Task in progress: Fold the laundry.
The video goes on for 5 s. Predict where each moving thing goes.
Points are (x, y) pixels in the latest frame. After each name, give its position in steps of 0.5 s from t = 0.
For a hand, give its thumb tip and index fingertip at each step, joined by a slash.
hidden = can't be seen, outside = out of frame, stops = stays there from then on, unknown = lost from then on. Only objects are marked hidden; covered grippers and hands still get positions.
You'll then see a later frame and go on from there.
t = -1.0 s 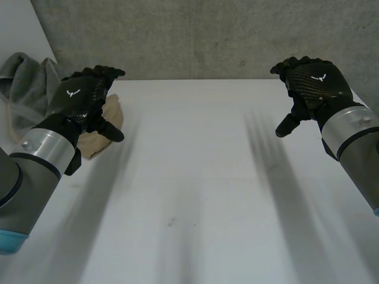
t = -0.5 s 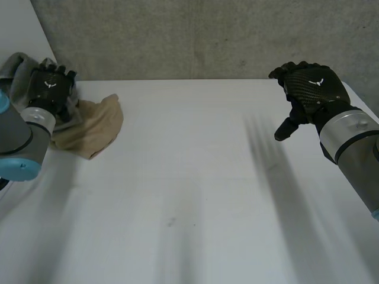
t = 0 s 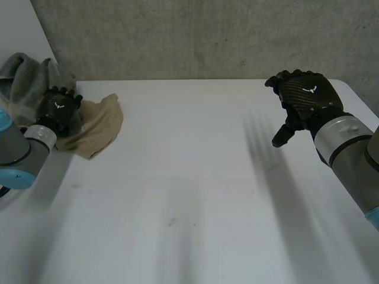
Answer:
gray towel: (39, 93) (40, 93) (40, 92) (62, 100) (83, 109) (100, 119) (108, 134) (145, 155) (233, 202) (252, 212) (253, 209)
left robot hand: (68, 131)/(81, 97) (60, 106)/(69, 77) (72, 105)/(86, 65) (100, 107)/(119, 66) (128, 109)/(152, 66) (136, 122)/(161, 80) (115, 149)/(135, 112) (145, 162)/(164, 130) (221, 195)/(253, 137) (178, 216)/(210, 159) (165, 226)/(196, 170)
right robot hand: (275, 144)/(266, 85) (272, 146)/(262, 86) (274, 140)/(264, 78) (276, 138)/(266, 75) (278, 135)/(269, 72) (278, 135)/(268, 72) (275, 140)/(263, 78) (280, 136)/(270, 74) (299, 119)/(291, 55) (299, 206)/(268, 151) (287, 207)/(266, 176)

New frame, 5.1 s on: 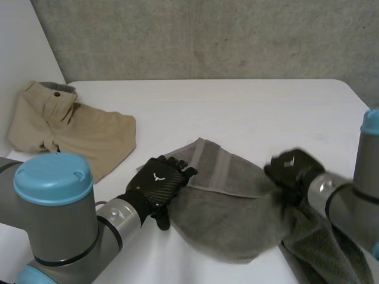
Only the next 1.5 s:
gray towel: (253, 208) (269, 200) (271, 200) (237, 160)
left robot hand: (165, 228)/(196, 172) (185, 221)/(216, 170) (195, 184)/(209, 159) (166, 133)/(176, 109)
right robot hand: (284, 202)/(268, 176) (275, 151)/(265, 135) (272, 153)/(261, 138) (275, 105)/(265, 92)

